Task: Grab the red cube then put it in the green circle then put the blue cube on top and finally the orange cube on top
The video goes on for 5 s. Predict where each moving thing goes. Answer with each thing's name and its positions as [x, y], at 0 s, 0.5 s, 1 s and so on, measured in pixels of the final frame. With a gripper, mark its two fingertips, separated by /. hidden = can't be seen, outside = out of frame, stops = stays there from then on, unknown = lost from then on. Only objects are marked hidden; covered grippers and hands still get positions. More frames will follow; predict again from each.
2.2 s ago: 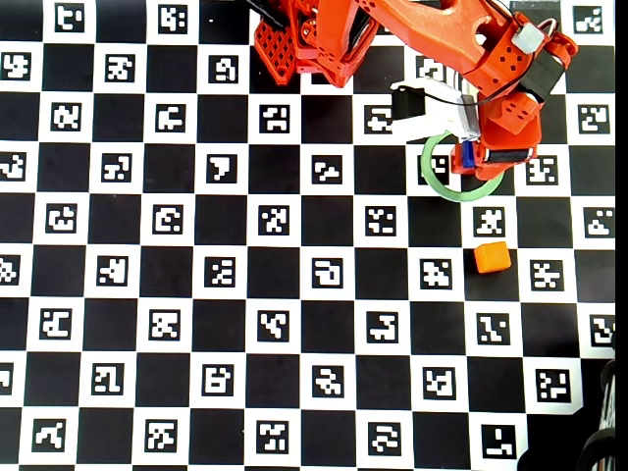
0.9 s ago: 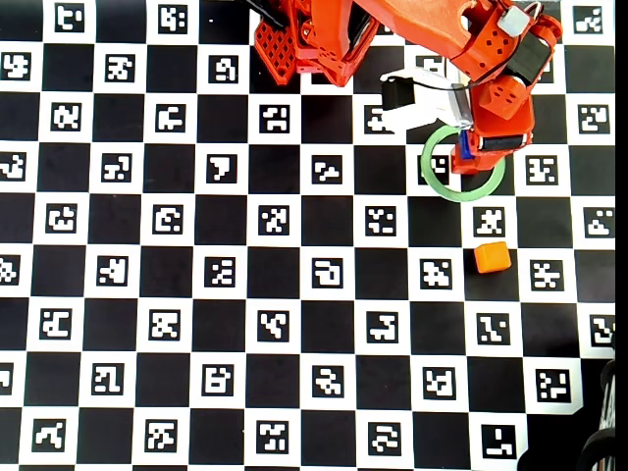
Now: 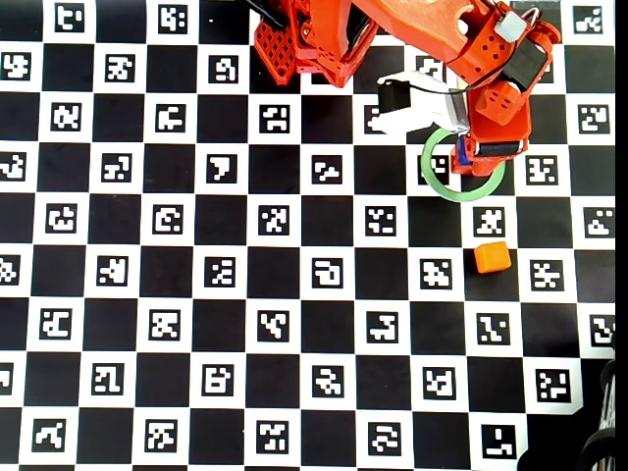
red robot gripper: [476, 141]/[478, 172] [475, 142]/[478, 174] [475, 142]/[477, 174] [475, 141]/[477, 172] [475, 141]/[477, 172] [475, 141]/[477, 174] [474, 141]/[477, 179] [474, 140]/[477, 184] [475, 137]/[478, 188] [472, 138]/[475, 195] [466, 141]/[469, 203]

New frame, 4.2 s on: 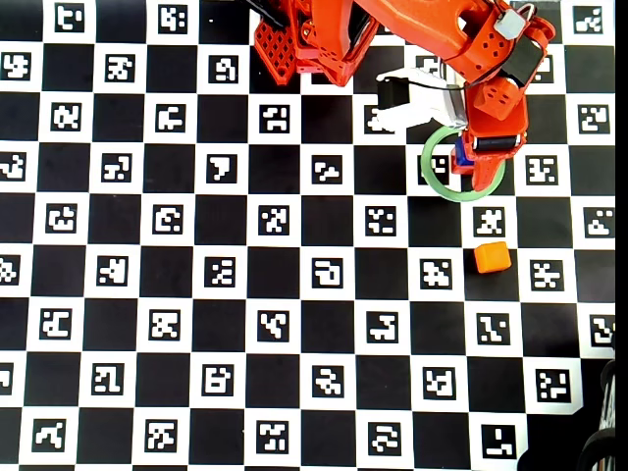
red robot gripper: [475, 135]/[479, 189] [470, 139]/[473, 198] [464, 142]/[467, 207] [462, 150]/[464, 219] [473, 175]/[473, 242] [485, 193]/[483, 258] [513, 206]/[513, 266] [509, 224]/[509, 281] [498, 232]/[498, 287] [489, 238]/[490, 292] [487, 243]/[491, 295]

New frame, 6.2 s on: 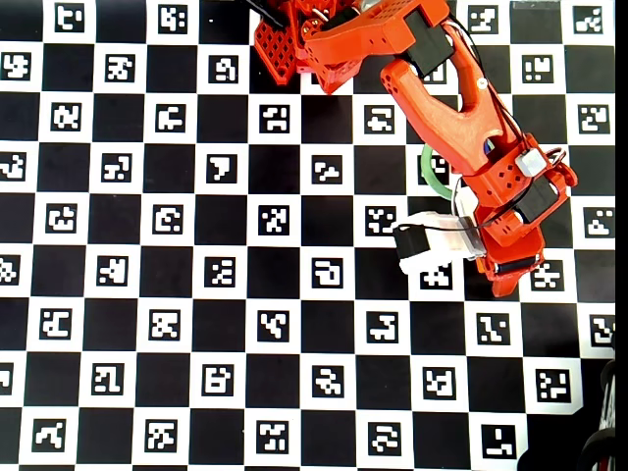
red robot gripper: [487, 248]/[499, 295] [486, 243]/[496, 284] [485, 238]/[492, 272] [479, 224]/[484, 255] [470, 204]/[473, 236] [456, 180]/[457, 214] [455, 156]/[456, 190] [478, 144]/[479, 177] [489, 140]/[490, 172] [487, 136]/[489, 168] [486, 132]/[489, 164]

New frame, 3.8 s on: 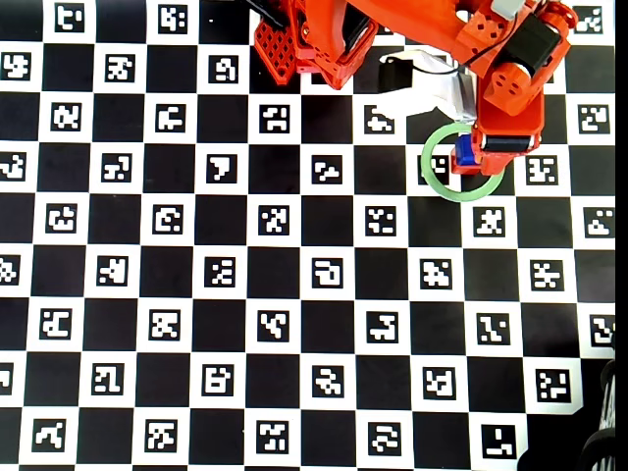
red robot gripper: [490, 141]/[490, 174] [488, 137]/[489, 170] [486, 133]/[489, 166] [485, 130]/[489, 162] [483, 130]/[487, 161] [481, 132]/[486, 164] [480, 134]/[485, 166] [475, 137]/[480, 167] [472, 138]/[475, 168] stops

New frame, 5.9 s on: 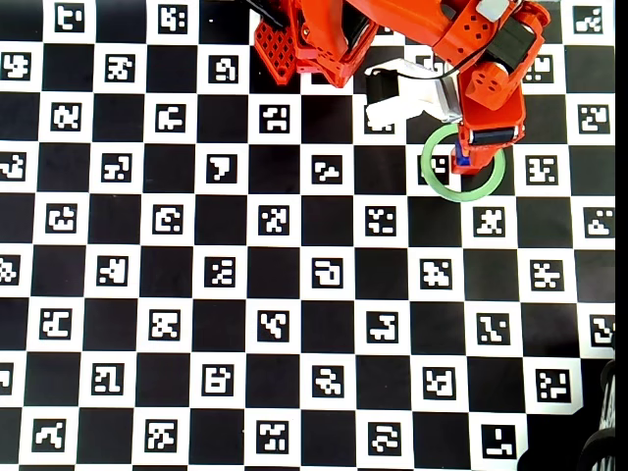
red robot gripper: [473, 133]/[477, 165] [473, 134]/[477, 165] [473, 134]/[477, 166] [473, 131]/[478, 172] [474, 127]/[479, 178] [480, 120]/[488, 180] [498, 108]/[518, 174] [434, 144]/[451, 209] [368, 182]/[375, 220] [321, 215]/[326, 227] [300, 224]/[308, 230]

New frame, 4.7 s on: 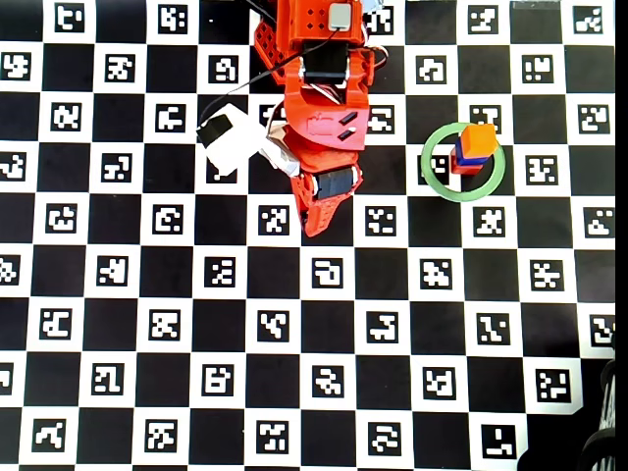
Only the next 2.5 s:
red robot gripper: [303, 228]/[310, 235] [298, 222]/[306, 227] [296, 224]/[305, 225] [299, 196]/[309, 197] [301, 179]/[311, 180] [301, 179]/[311, 180]

